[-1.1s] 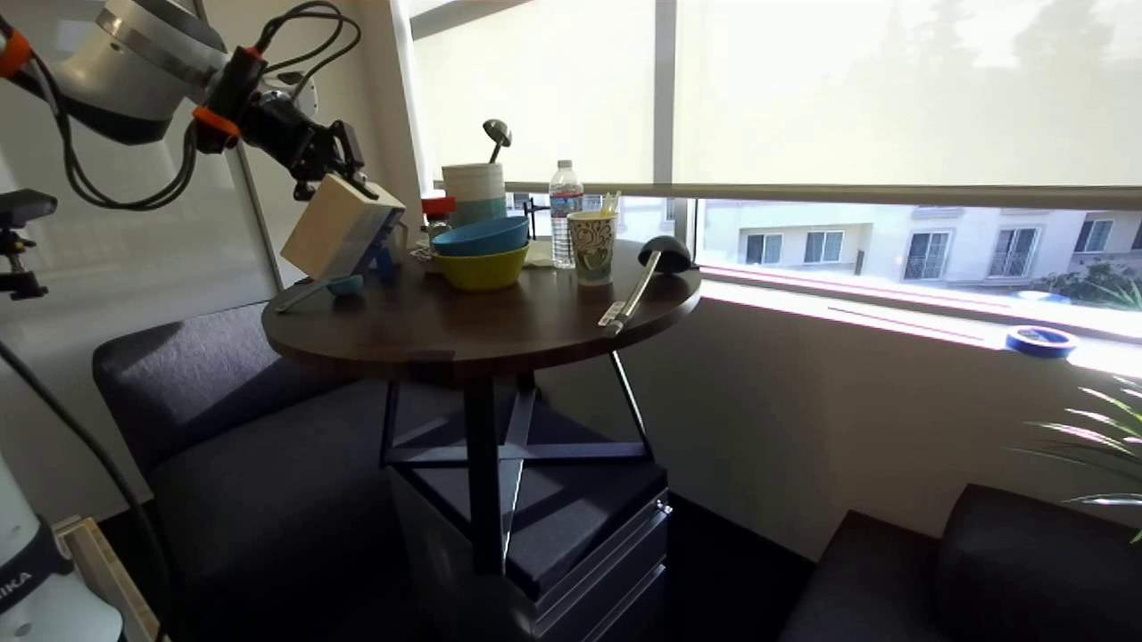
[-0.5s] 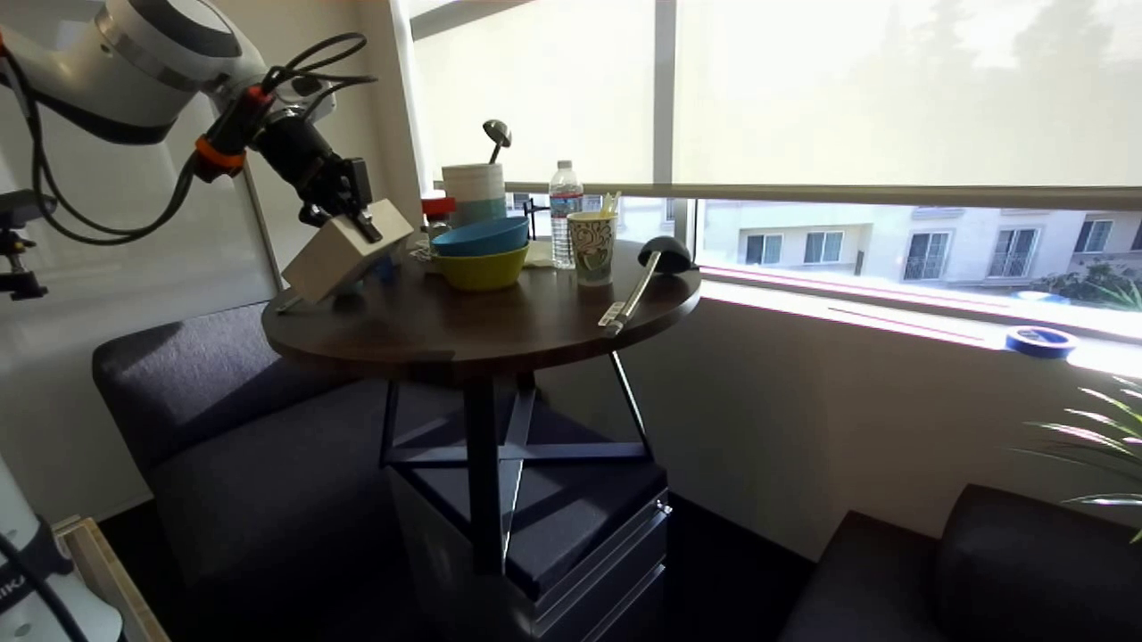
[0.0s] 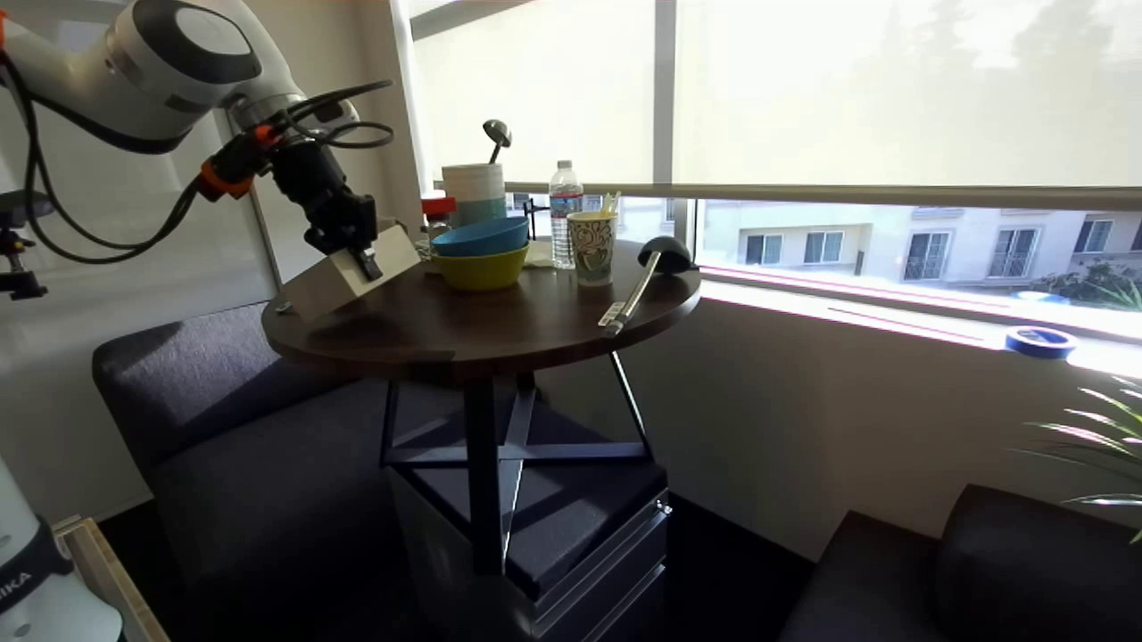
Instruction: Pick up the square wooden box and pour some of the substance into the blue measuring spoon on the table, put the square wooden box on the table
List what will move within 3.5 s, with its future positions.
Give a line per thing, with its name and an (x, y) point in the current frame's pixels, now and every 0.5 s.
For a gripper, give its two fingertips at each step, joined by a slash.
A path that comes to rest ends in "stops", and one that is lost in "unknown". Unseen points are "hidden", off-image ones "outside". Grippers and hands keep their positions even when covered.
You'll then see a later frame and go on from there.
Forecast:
square wooden box: (348, 273) (336, 289) (336, 297) (337, 307) stops
gripper: (375, 277)/(373, 279) (357, 299)/(354, 300) (354, 312)/(351, 313) (354, 317)/(351, 317) (362, 309)/(340, 311) (350, 227)/(313, 242) (311, 193)/(272, 202) (305, 192)/(266, 200)

